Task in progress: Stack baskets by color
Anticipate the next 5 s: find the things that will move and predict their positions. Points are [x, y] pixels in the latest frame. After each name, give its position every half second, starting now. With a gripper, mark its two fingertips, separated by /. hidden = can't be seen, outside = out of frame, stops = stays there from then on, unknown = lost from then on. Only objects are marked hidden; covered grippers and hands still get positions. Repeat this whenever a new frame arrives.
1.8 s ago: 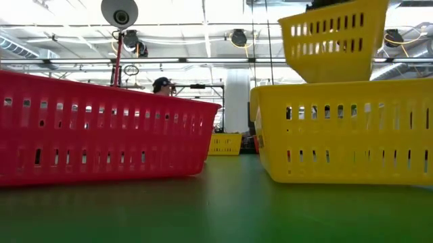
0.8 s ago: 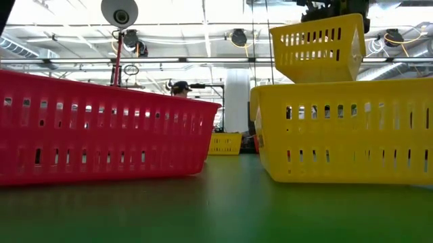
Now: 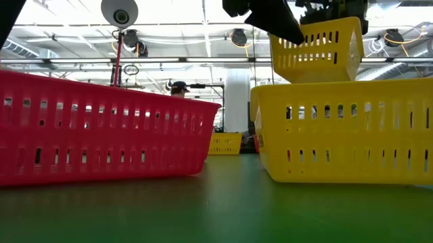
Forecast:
yellow plastic basket: [317, 52] [317, 55] [317, 57] [316, 56] [313, 57] [312, 58] [305, 61] [293, 70] [272, 80] [249, 67] [236, 74]
robot's left gripper: [303, 37]/[303, 41] [304, 38]/[304, 39] [302, 40]/[302, 43] [301, 45]/[301, 45] [301, 45]/[301, 45] [301, 44]/[301, 45] [296, 49]/[296, 49] [287, 56]/[287, 56] [266, 74]/[266, 74] [247, 52]/[247, 52] [234, 67]/[234, 67]
robot's right gripper: [339, 66]/[339, 67] [339, 71]/[339, 72] [339, 71]/[339, 71] [338, 70]/[338, 71] [330, 66]/[330, 73] [318, 64]/[320, 77] [317, 36]/[319, 53] outside/[331, 19] outside/[339, 17] [362, 14]/[343, 31] [361, 16]/[342, 32]

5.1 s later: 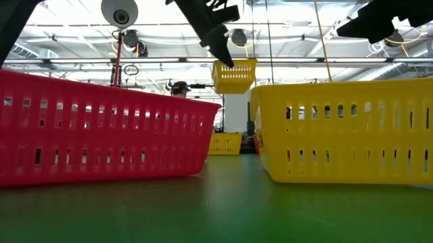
yellow plastic basket: [234, 76] [232, 92] [229, 105] [226, 114] [224, 123] [223, 128] [223, 133] [223, 138] stops
robot's left gripper: [233, 67]/[233, 67] [231, 82]/[231, 82] [229, 97]/[229, 98] [222, 112]/[222, 112] [221, 117]/[221, 118] [222, 119]/[222, 120] [221, 127]/[221, 128] [221, 124]/[222, 127] [221, 123]/[224, 128] [223, 118]/[225, 121] [215, 91]/[217, 92]
robot's right gripper: [361, 16]/[342, 32] [357, 17]/[340, 32] [347, 22]/[340, 30] stops

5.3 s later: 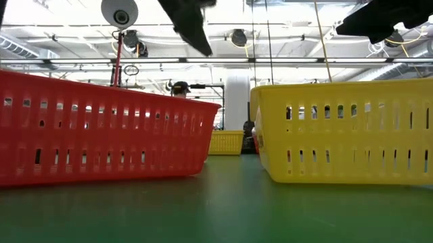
red plastic basket: [98, 131] [98, 131] [98, 131] [98, 131] [98, 131] [98, 131] [97, 130] [94, 128] [90, 125] [89, 112] [104, 56]
robot's left gripper: [210, 57]/[211, 55] [187, 13]/[185, 7] outside outside outside outside [26, 90]/outside [12, 130]/outside outside outside [38, 13]/[31, 11]

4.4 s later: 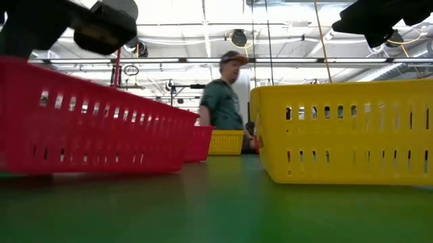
red plastic basket: [87, 123] [101, 67] [113, 21] [115, 13] [118, 5] [164, 2] [219, 4] [258, 18] [262, 22] stops
robot's left gripper: outside [22, 27]/[18, 26] outside outside outside outside outside [215, 13]/[212, 14] [221, 17]/[220, 18] stops
robot's right gripper: [344, 18]/[338, 27] [344, 18]/[338, 27] [344, 18]/[338, 27] [344, 15]/[338, 25] [333, 1]/[328, 11] outside outside outside outside outside/[303, 6] outside/[302, 6]

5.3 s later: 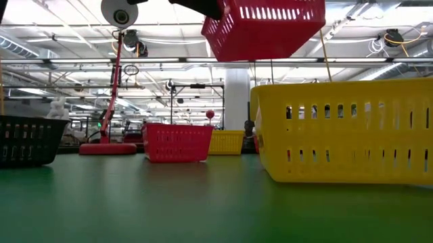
red plastic basket: [262, 23] [270, 29] [273, 31] [270, 24] [261, 24] [262, 33] [265, 51] [267, 68] [272, 89] [277, 108] [279, 121]
robot's left gripper: [224, 17]/[220, 18] [238, 17]/[223, 22] outside [148, 31]/[145, 28] [162, 35]/[163, 32] [164, 1]/outside [163, 2]/outside stops
robot's right gripper: [306, 3]/[304, 4] [310, 8]/[309, 8] [311, 13]/[311, 13] [304, 3]/[303, 4] [278, 10]/[278, 10] [267, 12]/[267, 12] [260, 24]/[260, 24] [259, 57]/[260, 57] [259, 82]/[259, 82] [265, 94]/[265, 94] [269, 107]/[269, 107]

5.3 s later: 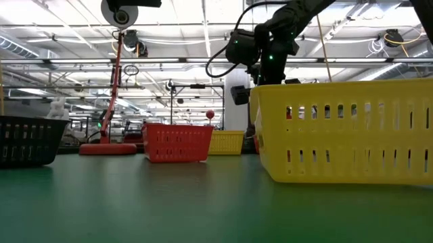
red plastic basket: [279, 127] [279, 131] [279, 136] [280, 139] stops
robot's right gripper: [268, 112]/[268, 112] [269, 113]/[269, 113] [270, 116]/[270, 116] [272, 124]/[275, 123] [264, 118]/[270, 117] [267, 107]/[273, 108] [278, 121]/[284, 121] [273, 126]/[278, 126] [275, 126]/[276, 126] [276, 126]/[277, 126] [275, 130]/[276, 130]

